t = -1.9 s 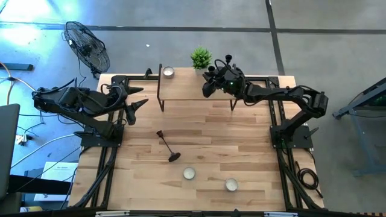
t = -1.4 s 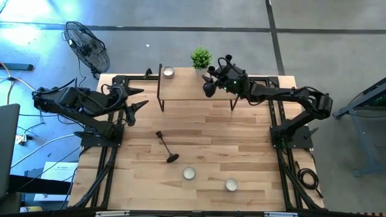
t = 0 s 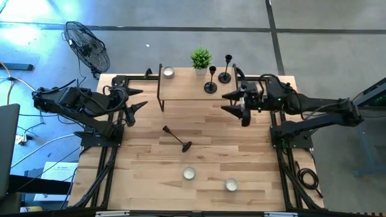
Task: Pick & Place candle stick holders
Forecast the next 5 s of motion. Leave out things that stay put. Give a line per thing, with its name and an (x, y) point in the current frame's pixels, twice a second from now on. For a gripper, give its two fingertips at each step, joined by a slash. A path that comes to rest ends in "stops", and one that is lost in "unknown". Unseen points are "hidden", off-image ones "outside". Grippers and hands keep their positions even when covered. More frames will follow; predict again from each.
black candlestick holder: (177, 139) (173, 143) (170, 145) (169, 146) (173, 143) (177, 140) (176, 140) (172, 144) (169, 146) (169, 146) (174, 142)
robot's left gripper: (144, 91)/(148, 101) (145, 96)/(148, 107) (147, 106)/(148, 116) (150, 108)/(151, 119) stops
robot's right gripper: (220, 106)/(221, 96) (223, 122)/(219, 112) (214, 133)/(211, 122) (219, 142)/(219, 131) (221, 138)/(221, 124) (233, 151)/(228, 134) (238, 150)/(234, 131) (241, 152)/(244, 137) (228, 158)/(235, 147) (228, 166)/(237, 154) (224, 172)/(235, 163)

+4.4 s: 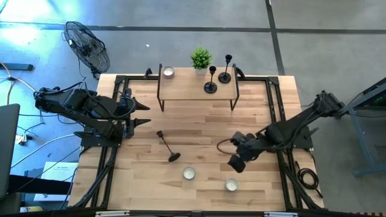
black candlestick holder: (168, 146) (173, 143) (177, 140) (176, 141) (171, 144) (169, 146) (171, 144) (176, 140) (176, 140) (173, 143) (170, 146)
robot's right gripper: (229, 164)/(236, 152) (226, 169)/(237, 160) (224, 180)/(236, 173) (225, 186)/(237, 181) (225, 188)/(238, 183) (225, 190)/(239, 185) (225, 190)/(238, 185) (225, 189)/(238, 183) (223, 190)/(236, 184) (225, 189)/(235, 184) (221, 183)/(231, 178)

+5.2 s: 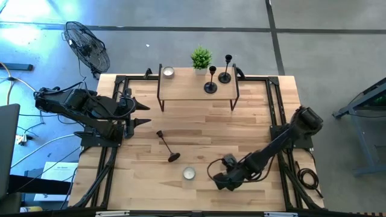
black candlestick holder: (168, 146) (171, 145) (176, 141) (175, 141) (175, 142) (174, 143) (173, 143) (173, 143) (176, 141) (175, 142) (172, 144)
speckled glass votive candle holder: hidden (215, 153) (212, 136) (209, 132) (207, 128) stops
robot's left gripper: (150, 109)/(151, 120) (150, 109)/(151, 120) (155, 104)/(157, 114) (166, 98)/(170, 109) (180, 120)/(181, 131) (180, 114)/(183, 125) (183, 123)/(184, 136) (180, 138)/(180, 149) (178, 144)/(177, 153) (177, 137)/(177, 148) (176, 127)/(178, 139)
robot's right gripper: (219, 180)/(228, 176) (210, 158)/(217, 153) (206, 142)/(210, 134) (204, 134)/(206, 126) (203, 134)/(204, 126) (203, 134)/(204, 126) stops

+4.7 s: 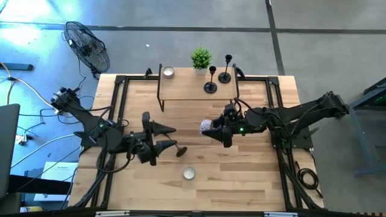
robot's left gripper: (177, 131)/(178, 142) (176, 128)/(178, 140) (178, 137)/(178, 148) (177, 136)/(178, 149) (179, 136)/(178, 157) (180, 133)/(179, 156) (180, 133)/(179, 156) (180, 136)/(178, 159) (181, 128)/(182, 152) (180, 121)/(178, 146) (199, 119)/(195, 141)

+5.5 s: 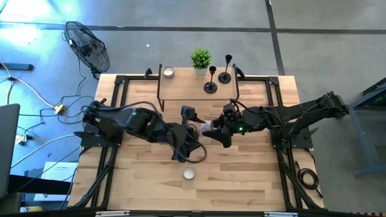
speckled glass votive candle holder: (207, 127) (207, 127) (207, 127) (207, 127) (207, 126) (207, 126) (207, 126) (206, 125) (204, 124) (195, 119) (163, 83)
robot's left gripper: (205, 122)/(201, 144) (210, 118)/(206, 139) (211, 121)/(205, 141) (213, 121)/(208, 140) (213, 117)/(209, 137) (213, 120)/(210, 135) (212, 119)/(210, 133) (212, 117)/(210, 132) (211, 118)/(209, 132) (201, 109)/(203, 125) (163, 72)/(175, 86)
robot's right gripper: (203, 132)/(205, 125) (203, 133)/(205, 125) (203, 133)/(205, 125) (203, 133)/(205, 125) (203, 134)/(205, 126) (203, 133)/(205, 126) (203, 133)/(205, 126) (202, 132)/(205, 122) (208, 128)/(211, 118) (214, 126)/(218, 116) (219, 121)/(221, 110)

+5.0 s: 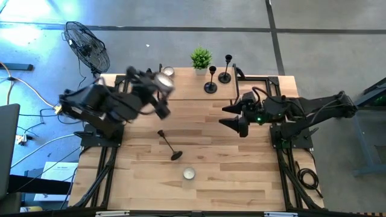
speckled glass votive candle holder: (163, 83) (161, 73) (166, 76) (176, 84) (176, 86) (176, 88) (180, 86) (182, 85) (186, 87) stops
robot's left gripper: (163, 72)/(175, 86) (144, 56)/(160, 64) (158, 65)/(171, 73) (172, 75)/(184, 81) (169, 79)/(181, 80) (171, 81)/(183, 83) (174, 80)/(186, 82) (178, 80)/(189, 82) (182, 82)/(194, 85) (182, 80)/(195, 84) (186, 74)/(198, 82)
robot's right gripper: (219, 121)/(221, 110) (223, 116)/(225, 104) (224, 117)/(225, 105) (241, 118)/(230, 104) (275, 116)/(256, 102) (254, 109)/(242, 95) (246, 104)/(235, 92) (246, 104)/(236, 92) (248, 106)/(236, 95) (248, 107)/(236, 95) (261, 114)/(243, 102)

